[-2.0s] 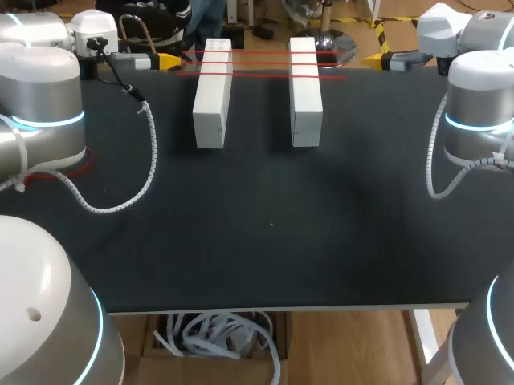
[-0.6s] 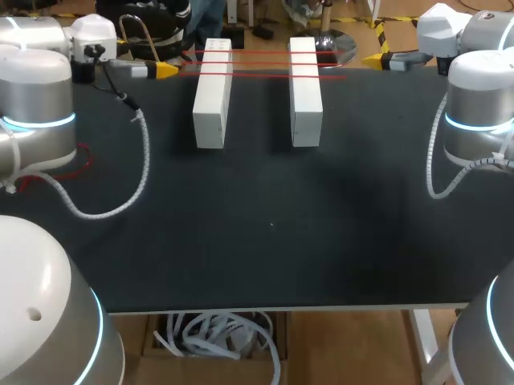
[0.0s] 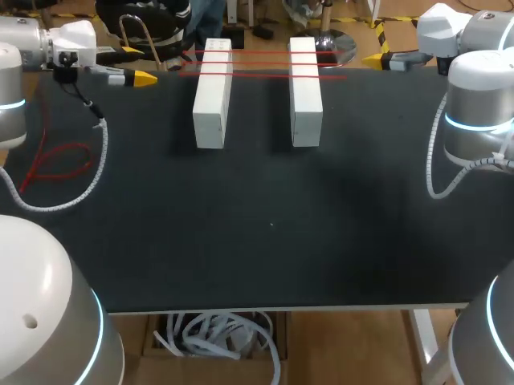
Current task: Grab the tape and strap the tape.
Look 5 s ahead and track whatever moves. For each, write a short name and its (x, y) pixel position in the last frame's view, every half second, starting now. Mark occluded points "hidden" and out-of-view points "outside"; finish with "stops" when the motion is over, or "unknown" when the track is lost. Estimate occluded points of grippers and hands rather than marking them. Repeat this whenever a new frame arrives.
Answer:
robot's left gripper: (146, 66) (162, 67) (173, 67) (175, 71) (176, 72) (177, 74) (182, 73) (180, 74) stops

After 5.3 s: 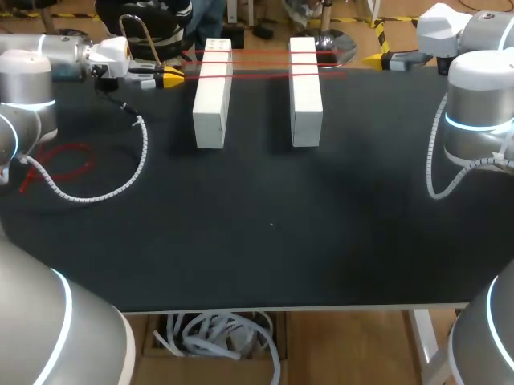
red cable tie: (262, 75) (263, 71) (275, 59) (288, 31) (295, 20) (306, 18) (314, 16) (316, 16) (319, 17) (321, 19) (322, 20)
robot's left gripper: (179, 77) (179, 64) (196, 41) (216, 23) (221, 22) (240, 20) (245, 14) stops

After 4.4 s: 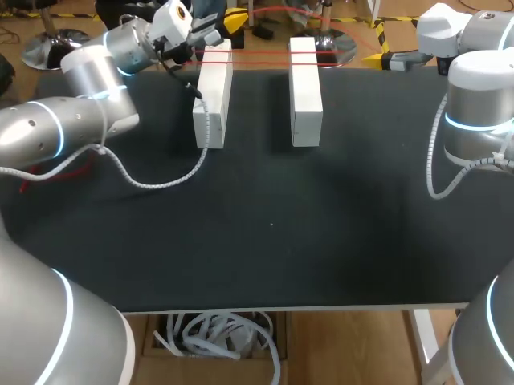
robot's right gripper: (389, 43) (392, 44) (400, 56) (413, 59) (420, 55) (431, 50) (422, 62) (403, 52) (402, 57) (396, 59) (401, 51)

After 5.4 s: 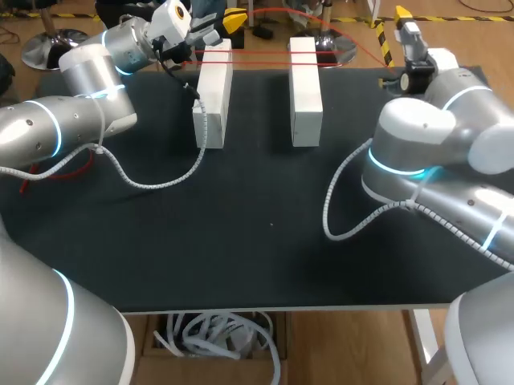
red cable tie: (324, 22) (324, 22) (324, 22) (324, 22) (324, 23) (324, 23) (324, 22) (324, 21) (326, 18) (329, 13) (332, 9)
robot's left gripper: (241, 15) (241, 15) (241, 15) (241, 15) (241, 15) (241, 15) (241, 15) (242, 18) (245, 20) (253, 20) (253, 17)

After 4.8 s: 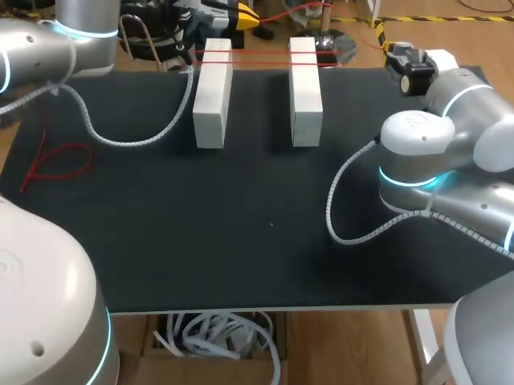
red cable tie: (331, 10) (334, 8) (340, 8) (343, 9) (345, 11) (346, 14) (348, 16) (353, 39) (353, 71) (349, 74) (345, 76)
robot's left gripper: (253, 19) (253, 19) (274, 29) (279, 29) (285, 39) stops
robot's right gripper: (388, 51) (388, 51) (388, 51) (388, 51) (388, 51) (388, 51) (388, 51) (403, 49) (409, 41) (404, 37) (394, 31)

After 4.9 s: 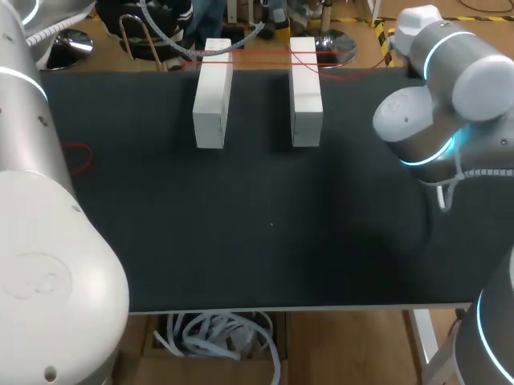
red cable tie: (345, 76) (343, 77) (341, 77) (340, 77) (335, 80) (330, 82) (326, 83) (323, 81) stops
robot's right gripper: (396, 34) (380, 31) (380, 31) (380, 29) (367, 28) (358, 36) (349, 39) (344, 37) (339, 30) (339, 29) (335, 37)

